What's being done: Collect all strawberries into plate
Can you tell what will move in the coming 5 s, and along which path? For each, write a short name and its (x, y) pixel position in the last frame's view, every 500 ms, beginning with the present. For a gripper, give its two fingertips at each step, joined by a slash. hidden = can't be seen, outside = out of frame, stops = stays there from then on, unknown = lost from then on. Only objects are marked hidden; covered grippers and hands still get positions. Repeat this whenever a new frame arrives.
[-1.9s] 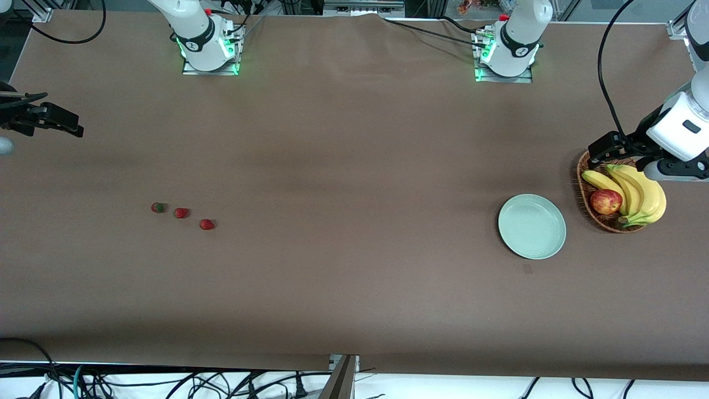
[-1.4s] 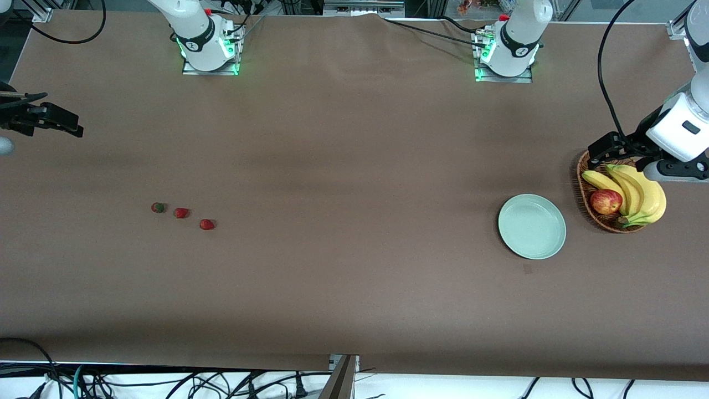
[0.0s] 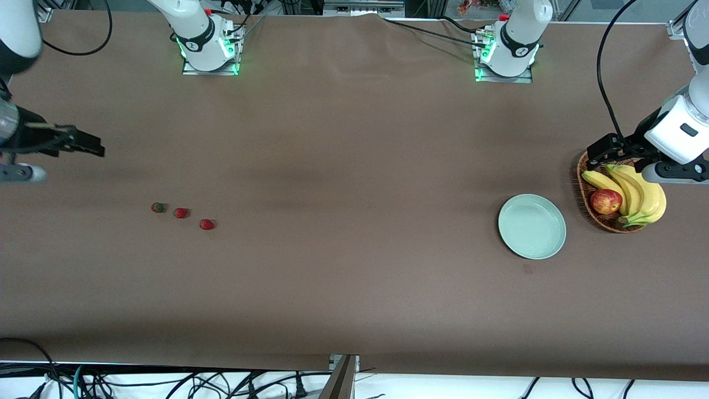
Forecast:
red strawberry: (206, 224) (206, 224) (206, 224) hidden hidden (206, 224) (217, 226) (246, 228) (326, 221) hidden hidden
robot's right gripper: (60, 152)/(101, 152) (117, 199)/(153, 197) (156, 223)/(189, 218) (179, 232)/(210, 227) (188, 228)/(217, 223) (193, 224)/(215, 221) (199, 224)/(210, 222) (233, 228)/(244, 227) (317, 220)/(329, 221) (384, 198)/(395, 199) (397, 186)/(412, 187)

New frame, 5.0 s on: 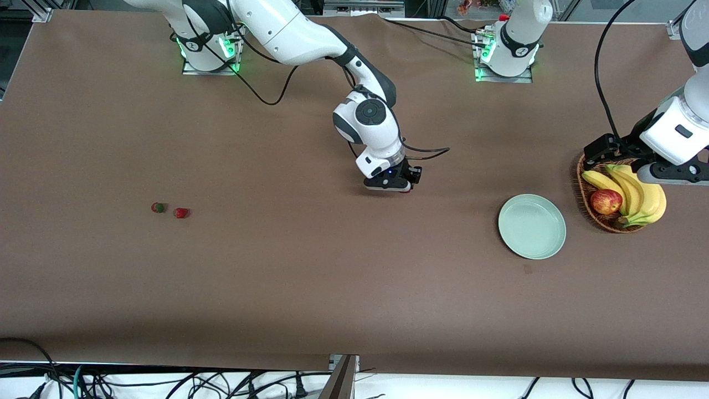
red strawberry: (181, 213) (181, 213) hidden hidden hidden hidden hidden hidden hidden hidden (323, 218)
robot's left gripper: (586, 166)/(629, 168) (585, 166)/(629, 168) (584, 166)/(627, 167) (520, 172)/(555, 172) (427, 200)/(455, 196) (396, 196)/(422, 190) (397, 187)/(412, 184) (404, 194)/(413, 192) (446, 212)/(455, 208) (514, 223)/(524, 220) (524, 228)/(534, 226)
robot's right gripper: (398, 186)/(411, 187) (364, 206)/(392, 209) (291, 229)/(322, 231) (211, 234)/(242, 233) (173, 218)/(203, 218) (164, 210)/(194, 210) (168, 210)/(196, 209) (177, 209)/(188, 209) (191, 217)/(202, 217) (250, 218)/(260, 220) (333, 212)/(342, 217)

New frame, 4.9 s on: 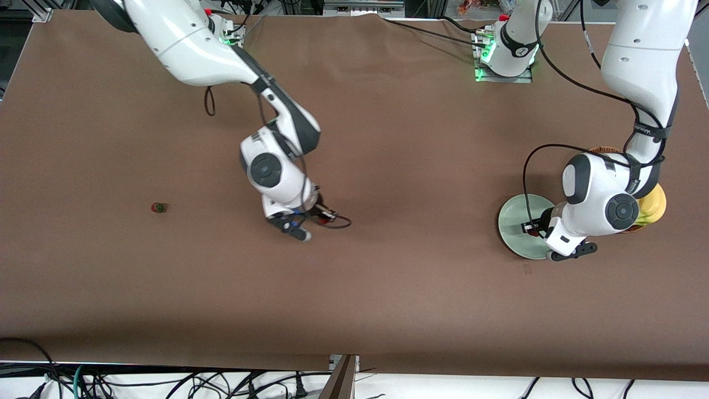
red strawberry: (323, 218) hidden hidden hidden (392, 208) hidden hidden hidden hidden hidden hidden
robot's left gripper: (524, 226)/(533, 224) (525, 235)/(548, 231) (534, 228)/(564, 222) (478, 220)/(507, 212) (423, 238)/(443, 218) (391, 220)/(409, 199) (383, 214)/(397, 198) (389, 215)/(396, 208) (400, 225)/(405, 218) (451, 239)/(456, 230) (515, 245)/(522, 238)
robot's right gripper: (317, 214)/(327, 219) (372, 207)/(380, 213) (391, 200)/(403, 209) (337, 211)/(362, 225) (233, 209)/(264, 214) (154, 206)/(186, 207) (137, 204)/(168, 203) (140, 210)/(170, 208) (150, 210)/(162, 209) (176, 215)/(186, 215) (256, 209)/(266, 212)

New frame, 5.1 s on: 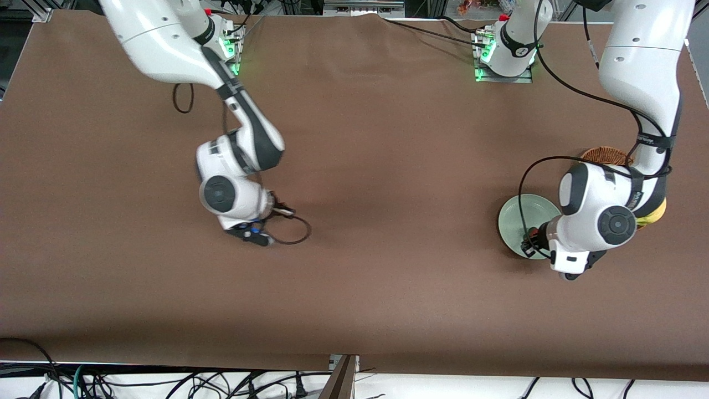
robot's left gripper: (525, 243)/(533, 237) (529, 234)/(541, 226) (535, 231)/(561, 213) (486, 215)/(514, 199) (412, 208)/(438, 195) (384, 203)/(409, 192) (374, 204)/(399, 194) (381, 208)/(389, 205) (393, 224)/(401, 220) (453, 214)/(462, 210) (510, 204)/(521, 202)
robot's right gripper: (278, 208)/(287, 212) (361, 207)/(369, 212) (378, 203)/(390, 212) (338, 210)/(364, 223) (239, 214)/(271, 218) (133, 198)/(170, 195) (64, 162)/(108, 158) (39, 138)/(87, 135) (30, 135)/(79, 132) stops

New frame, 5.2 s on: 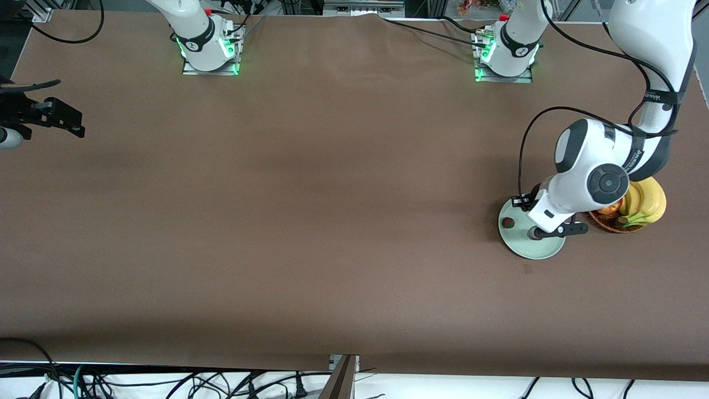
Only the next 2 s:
robot's left gripper: (518, 203)/(529, 202) (524, 204)/(533, 204) (522, 207)/(545, 208) (549, 206)/(582, 204) (597, 168)/(637, 164)

